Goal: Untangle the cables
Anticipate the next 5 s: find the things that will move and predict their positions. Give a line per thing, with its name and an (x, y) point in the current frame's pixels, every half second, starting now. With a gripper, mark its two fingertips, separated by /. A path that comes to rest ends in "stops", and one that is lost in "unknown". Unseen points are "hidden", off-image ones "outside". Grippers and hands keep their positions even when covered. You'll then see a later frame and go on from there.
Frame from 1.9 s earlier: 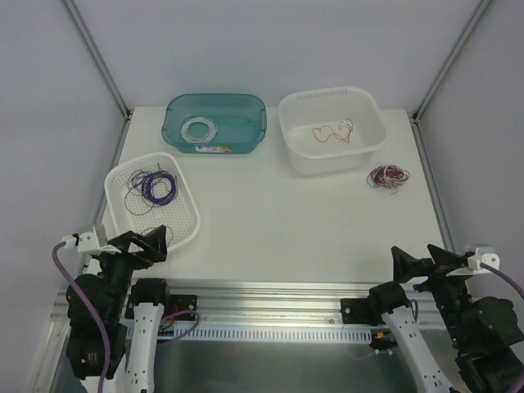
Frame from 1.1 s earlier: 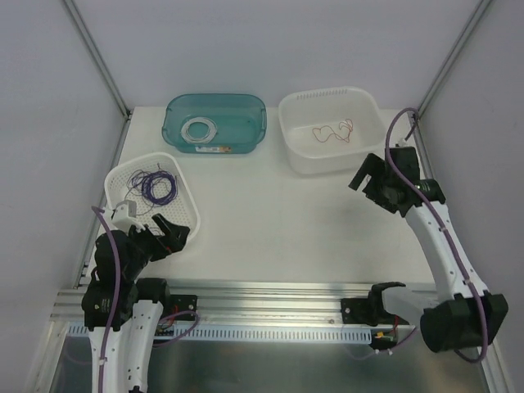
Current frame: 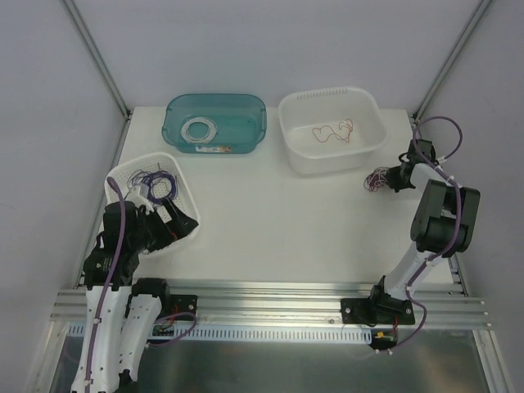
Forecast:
tangled red and purple cable bundle: (380, 179) (309, 197) (290, 232) (291, 233) (292, 233) (284, 231) (282, 211) (288, 203) (280, 222) (272, 228) (271, 218)
thin white cable: (380, 179) (309, 197) (290, 232) (291, 233) (292, 233) (284, 229) (279, 209) (281, 201) (275, 219) (267, 224) (262, 216)
thin white cable: (380, 179) (309, 197) (290, 232) (291, 233) (292, 233) (284, 231) (282, 211) (288, 203) (280, 222) (272, 228) (271, 218)
thin white cable: (380, 179) (309, 197) (290, 232) (291, 233) (292, 233) (284, 231) (282, 211) (288, 203) (280, 222) (272, 228) (271, 218)
robot's left gripper: (173, 233)/(197, 222) (192, 226)/(215, 217) (236, 240)/(263, 232) (278, 232)/(299, 225) (284, 230)/(286, 229) (281, 223)/(282, 223) (260, 206)/(261, 206) (256, 191)/(256, 191) (253, 215)/(254, 215) (251, 211)/(252, 211) (248, 208)/(248, 208)
robot's right gripper: (388, 181)/(388, 182) (316, 194)/(316, 195) (288, 229)/(304, 232) (313, 219)/(334, 221) (313, 228)/(333, 230) (293, 226)/(308, 229) (297, 217)/(297, 217) (328, 186)/(329, 186) (321, 221)/(338, 221) (280, 218)/(301, 213) (278, 220)/(281, 218)

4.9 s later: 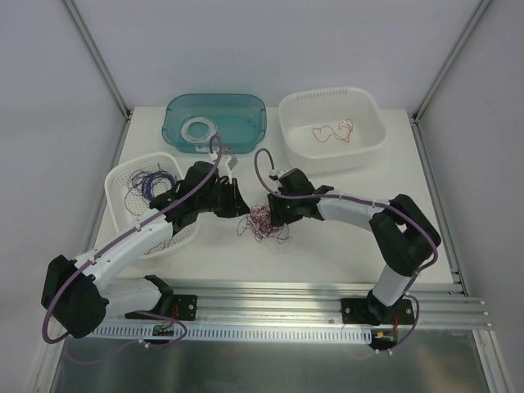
tangled red and purple cable bundle: (264, 222) (320, 191) (331, 204) (343, 220) (344, 222) (345, 223) (345, 223) (344, 223) (340, 221) (321, 227) (305, 233)
thin white cable: (260, 219) (278, 197) (264, 214) (206, 134) (206, 116) (221, 102) (217, 102) (236, 127) stops
thin white cable: (264, 222) (319, 193) (329, 205) (339, 220) (340, 222) (341, 223) (341, 223) (340, 223) (337, 221) (317, 226) (300, 231)
thin white cable: (264, 222) (320, 191) (331, 204) (343, 220) (344, 222) (345, 223) (345, 223) (344, 223) (340, 221) (321, 227) (305, 233)
robot's left gripper: (249, 209)/(249, 209) (228, 190)/(229, 190) (219, 192)/(219, 192) (190, 118)/(191, 118) (191, 92)/(192, 92) (199, 60)/(199, 60) (204, 70)/(205, 70) (206, 114)/(229, 106) (204, 133)/(228, 129) (220, 197)/(243, 198) (250, 211)/(271, 212)
robot's right gripper: (272, 223)/(282, 219) (343, 192)/(343, 192) (360, 205)/(360, 205) (365, 230)/(365, 230) (361, 228)/(366, 230) (341, 213)/(367, 221) (337, 213)/(363, 219) (339, 212)/(365, 218) (341, 215)/(366, 223) (307, 225)/(307, 225) (299, 221)/(319, 217)

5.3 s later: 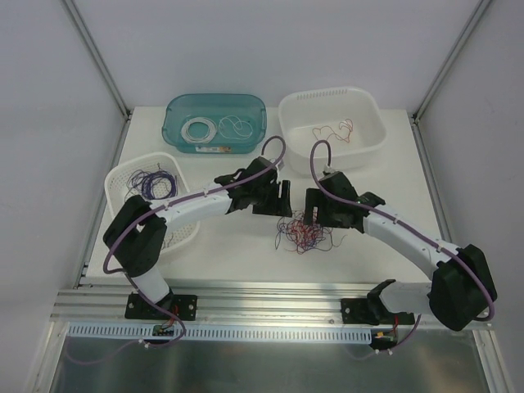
tangled red and purple cable bundle: (305, 233) (305, 233) (308, 227) (326, 228) (341, 233) (345, 233) (345, 233) (345, 233) (345, 233) (345, 233) (327, 238)
thin white cable: (300, 231) (299, 230) (278, 207) (223, 147) (198, 103) (212, 89) (210, 71) (208, 75) (221, 121) (230, 126) (232, 125)
thin white cable: (305, 233) (305, 233) (308, 227) (326, 228) (341, 233) (345, 233) (345, 233) (345, 233) (345, 233) (345, 233) (327, 238)
robot's left gripper: (275, 213)/(292, 215) (286, 223)/(287, 224) (278, 201)/(278, 201) (205, 137)/(205, 136) (179, 92)/(180, 92) (192, 46)/(193, 46) (190, 27)/(190, 26) (180, 26)/(180, 26) (209, 99)/(210, 99) (209, 133)/(226, 125) (218, 153)/(240, 150)
robot's right gripper: (305, 220)/(329, 222) (308, 222)/(332, 228) (313, 228)/(320, 230) (341, 227)/(344, 228) (355, 233)/(366, 237) (343, 206)/(370, 216) (338, 208)/(365, 215) (336, 206)/(363, 213) (334, 208)/(361, 215) (335, 211)/(362, 217) (334, 227)/(355, 231)

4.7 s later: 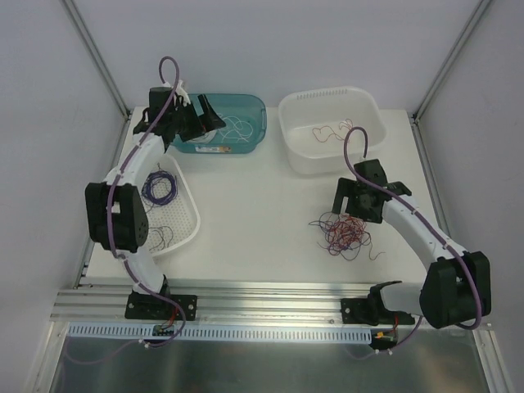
tangled red and purple cable bundle: (345, 233) (318, 241) (302, 242) (300, 240) (300, 240) (300, 240) (299, 240) (297, 240) (284, 235) (285, 225) (291, 217)
thin white cable: (345, 233) (318, 241) (302, 241) (300, 237) (300, 237) (300, 237) (299, 236) (298, 231) (296, 210) (295, 175) (300, 161)
robot's left gripper: (206, 132)/(226, 124) (226, 178)/(248, 177) (241, 214)/(263, 215) (261, 227)/(282, 229) (262, 229)/(283, 230) (262, 229)/(283, 230) (256, 231)/(277, 233) (258, 226)/(278, 230) (268, 214)/(286, 219) (274, 206)/(291, 213) (277, 210)/(277, 210)
robot's right gripper: (336, 212)/(364, 218) (322, 229)/(337, 231) (293, 224)/(306, 222) (292, 219)/(301, 217) (291, 221)/(294, 220) (288, 221)/(294, 220) (287, 223)/(290, 222) (290, 210)/(290, 210) (294, 186)/(294, 186) (297, 149)/(297, 149) (301, 136)/(301, 136)

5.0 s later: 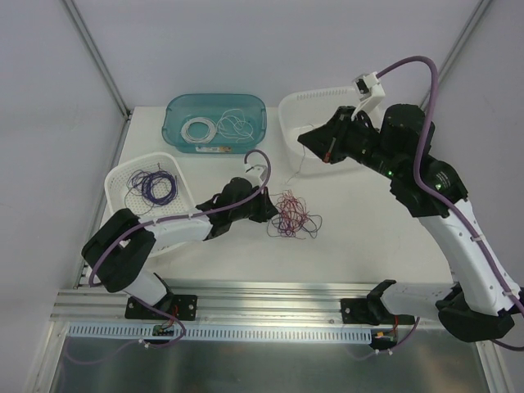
thin white cable: (300, 160) (305, 166) (304, 180) (302, 183) (301, 183) (297, 185) (293, 184) (293, 188) (285, 187) (282, 185) (280, 182)
robot's left gripper: (277, 210)/(277, 210) (255, 212)/(259, 212) (266, 185)/(283, 202) (286, 186)/(296, 212) (299, 194)/(299, 196) (299, 192)/(300, 193) (299, 192)/(300, 193) (292, 180)/(293, 180) (286, 174)/(286, 174) (281, 168)/(281, 168) (283, 166)/(283, 166)
robot's right gripper: (301, 136)/(301, 136) (313, 132)/(313, 132) (298, 154)/(298, 154) (294, 157)/(294, 157) (293, 156)/(293, 156) (292, 166)/(292, 166) (291, 168)/(299, 169) (305, 177)/(315, 175) (285, 184)/(296, 177) (282, 184)/(292, 174) (278, 175)/(286, 166)

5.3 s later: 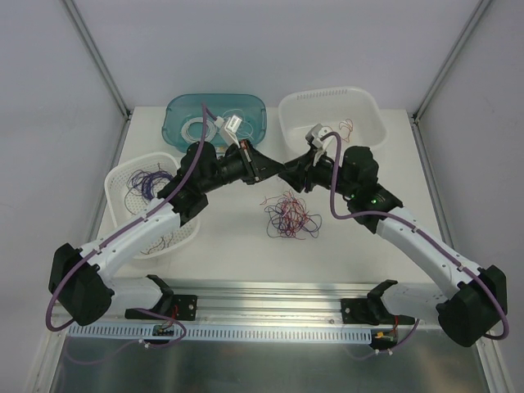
tangled red and purple cable bundle: (292, 217) (292, 217) (292, 217) (292, 217) (292, 217) (292, 217) (292, 217) (292, 217) (292, 217) (285, 220) (279, 222)
thin white cable: (281, 180) (282, 178) (284, 173) (287, 173) (294, 174) (298, 180) (298, 191) (298, 198) (296, 199) (286, 166) (278, 139)
robot's left gripper: (285, 166)/(285, 166) (280, 162)/(280, 162) (265, 164)/(266, 164) (267, 172)/(267, 172) (270, 173)/(270, 173) (258, 174)/(258, 174) (266, 179)/(277, 185) (291, 193)/(300, 204) (293, 206)/(293, 206) (293, 149)/(294, 149) (249, 82)/(249, 83)
robot's right gripper: (277, 172)/(283, 165) (280, 168)/(280, 168) (289, 167)/(289, 167) (299, 164)/(299, 164) (319, 165)/(319, 165) (340, 174)/(340, 174) (320, 182)/(329, 182) (317, 197)/(330, 197) (320, 201)/(333, 201) (321, 194)/(336, 192) (319, 189)/(338, 186)

